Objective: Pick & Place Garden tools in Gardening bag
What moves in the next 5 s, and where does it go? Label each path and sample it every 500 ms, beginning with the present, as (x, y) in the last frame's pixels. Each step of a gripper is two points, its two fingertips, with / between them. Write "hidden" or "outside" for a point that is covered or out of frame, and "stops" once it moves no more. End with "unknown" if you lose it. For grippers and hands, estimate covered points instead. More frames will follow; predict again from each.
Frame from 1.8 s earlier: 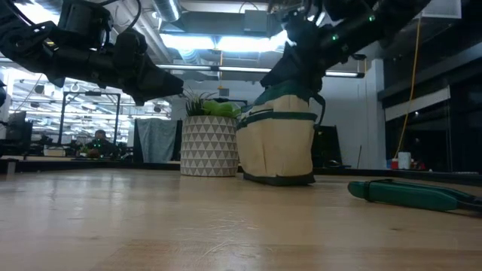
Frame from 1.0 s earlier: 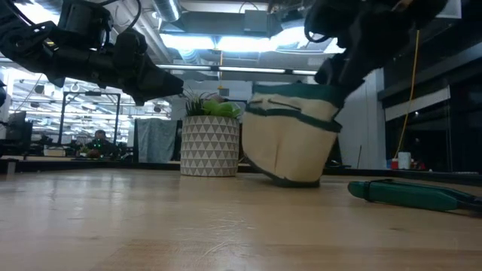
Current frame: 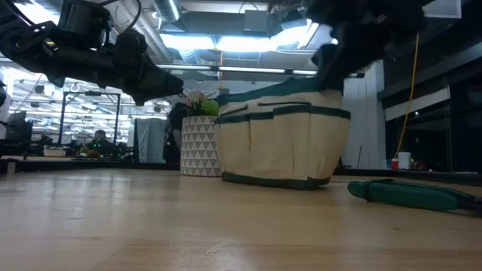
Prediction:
robot's right gripper: (320, 83)/(310, 90) (401, 31)/(377, 51) outside/(431, 14) outside/(460, 25) outside outside/(467, 116) (425, 162)/(411, 163) (410, 163)/(391, 165) (411, 160)/(394, 166) (409, 192)/(392, 192) (401, 190)/(387, 191)

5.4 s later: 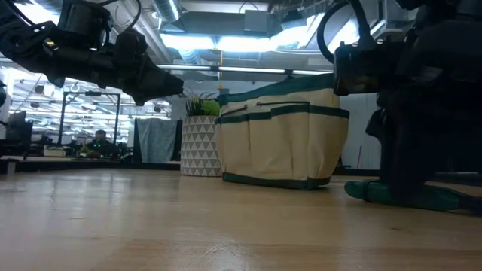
green-handled pruning shears: (421, 196) (420, 197) (422, 130) (425, 47) (375, 30) (320, 29) (279, 27) (267, 34) (259, 46) (260, 59) hidden
robot's right gripper: (399, 190)/(388, 191) (406, 194)/(405, 194) (435, 137)/(433, 138) (422, 25)/(420, 27) outside/(349, 1) (302, 9)/(302, 9) outside outside (256, 12)/(256, 12) (265, 30)/(265, 30) (273, 31)/(273, 31)

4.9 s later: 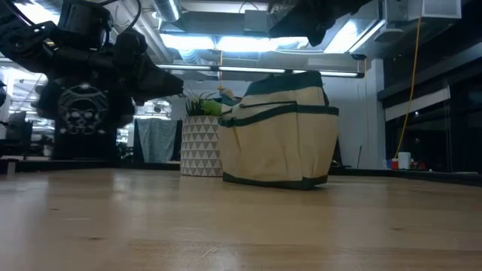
robot's right gripper: (272, 31)/(272, 31) (283, 35)/(283, 35) (296, 46)/(296, 46) (337, 74)/(334, 80) (340, 74)/(337, 83) (336, 71)/(333, 80) (372, 125)/(358, 126) (412, 130)/(392, 132) (429, 132)/(404, 136) (444, 97)/(413, 106) (442, 96)/(412, 108)

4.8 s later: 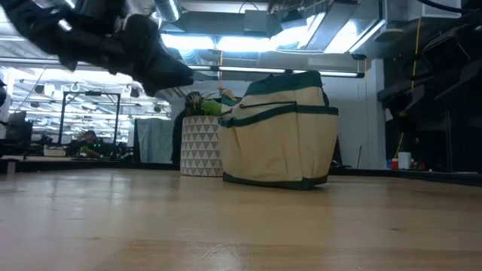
green spray bottle: hidden hidden hidden hidden hidden hidden (89, 141) (141, 145) (139, 144) (142, 145) (151, 145)
robot's left gripper: (193, 81)/(193, 73) (167, 72)/(163, 63) (63, 75)/(55, 55) outside outside outside (100, 160)/(94, 163) (178, 136)/(172, 136) (221, 83)/(214, 67) (148, 94)/(124, 68) (73, 163)/(56, 155)

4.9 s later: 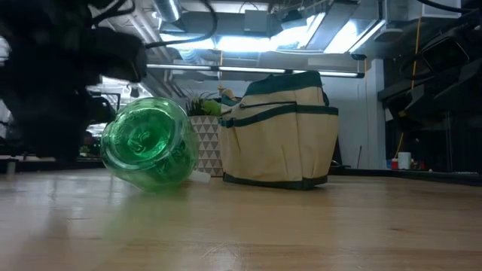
green spray bottle: (151, 145) (151, 145) (148, 146) (158, 151) (159, 151) (159, 151) (159, 151) (130, 151) (116, 151) (115, 151) (110, 151)
robot's left gripper: (65, 165)/(47, 157) (94, 97)/(77, 81) (113, 144)/(107, 142) (120, 117)/(120, 117) (164, 69)/(164, 68) (193, 94)/(195, 87) (201, 121)/(204, 115) (174, 146)/(174, 142) (166, 147)/(163, 144) (173, 133)/(175, 129) (150, 162)/(152, 163)

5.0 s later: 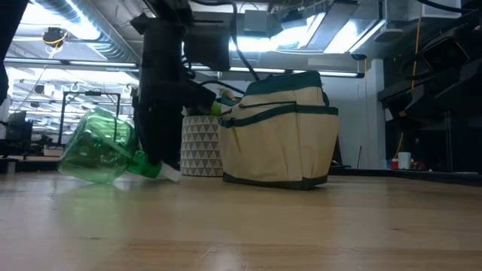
green spray bottle: (109, 151) (105, 151) (100, 150) (120, 129) (176, 141) (147, 147) (96, 150) (96, 150) (81, 151) (51, 150) (86, 149)
robot's left gripper: (149, 163)/(152, 164) (144, 167)/(145, 169) (141, 166)/(140, 169) (157, 125)/(157, 125) (183, 53)/(184, 53) (180, 50)/(180, 50) (135, 84)/(139, 85) (117, 121)/(125, 125) (96, 157)/(108, 156) (72, 177)/(80, 177) (123, 166)/(128, 164)

